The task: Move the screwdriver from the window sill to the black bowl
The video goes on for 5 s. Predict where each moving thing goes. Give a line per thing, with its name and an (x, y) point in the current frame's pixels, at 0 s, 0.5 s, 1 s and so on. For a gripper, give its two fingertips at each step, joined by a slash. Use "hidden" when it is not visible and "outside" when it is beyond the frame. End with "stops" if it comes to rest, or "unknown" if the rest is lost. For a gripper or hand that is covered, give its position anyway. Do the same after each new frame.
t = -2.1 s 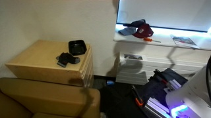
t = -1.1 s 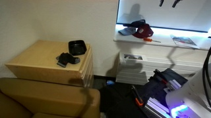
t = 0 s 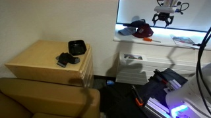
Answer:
orange-handled screwdriver: (150, 40) (150, 40) (150, 40) (150, 40) (150, 40) (150, 40) (150, 40) (150, 40) (151, 41) (151, 38) (150, 32)
gripper: (165, 28)/(155, 26) (167, 33)/(158, 30) (161, 35)/(154, 32) (153, 39)/(149, 34) (153, 39)/(149, 35) (148, 41)/(145, 37) (148, 41)/(144, 36) (150, 42)/(148, 39) (149, 42)/(148, 41) (149, 40)/(148, 39) (151, 33)/(148, 32)

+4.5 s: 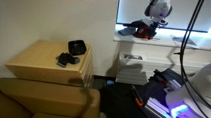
orange-handled screwdriver: (151, 38) (150, 32) (149, 27) (141, 27) (126, 32) (113, 39) (97, 42) (83, 37) (85, 46) (79, 43) (76, 44)
gripper: (149, 40)/(148, 38) (151, 33)/(148, 32) (150, 29)/(146, 28) (148, 30)/(143, 29) (122, 32)/(116, 31) (123, 35)/(118, 34) (98, 44)/(93, 44) (85, 37)/(80, 36) (87, 47)/(82, 47) (81, 45)/(77, 45) (78, 45)/(74, 45)

